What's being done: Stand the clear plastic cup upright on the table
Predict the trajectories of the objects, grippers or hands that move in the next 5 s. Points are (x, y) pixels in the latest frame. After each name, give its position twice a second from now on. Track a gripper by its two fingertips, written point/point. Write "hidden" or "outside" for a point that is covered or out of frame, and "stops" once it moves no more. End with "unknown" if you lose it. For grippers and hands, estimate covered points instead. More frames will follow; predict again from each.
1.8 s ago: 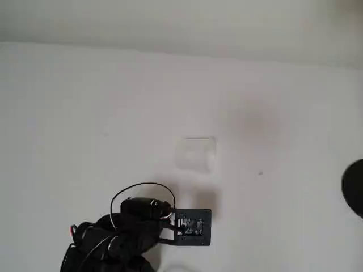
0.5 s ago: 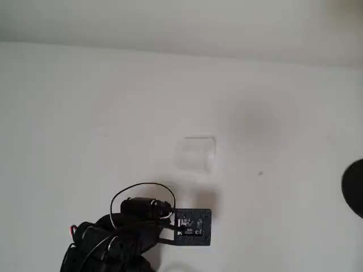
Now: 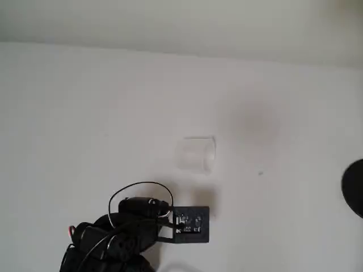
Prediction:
clear plastic cup: (196, 154) (196, 154) (196, 154) (196, 154) (196, 152) (193, 135) (192, 108) (193, 80) (180, 137) (187, 137) (194, 137)
gripper: (170, 202)/(170, 201) (170, 192)/(167, 173) (176, 169)/(186, 113) (193, 171)/(210, 131) (201, 161)/(210, 137) (196, 144)/(204, 117) (195, 108)/(189, 76) (213, 72)/(189, 45) (195, 131)/(166, 118) (196, 140)/(169, 129) (206, 141)/(179, 129)

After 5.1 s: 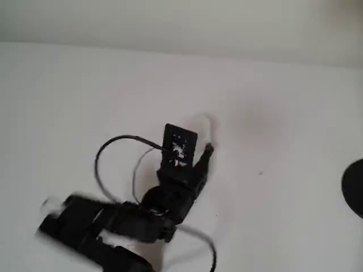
clear plastic cup: (195, 137) (203, 142) stops
gripper: (210, 133)/(183, 122) (218, 154)/(184, 140) (213, 157)/(165, 139) (223, 141)/(172, 111) (209, 147)/(182, 83) (180, 155)/(180, 124) (171, 183)/(171, 182) (179, 192)/(179, 192) stops

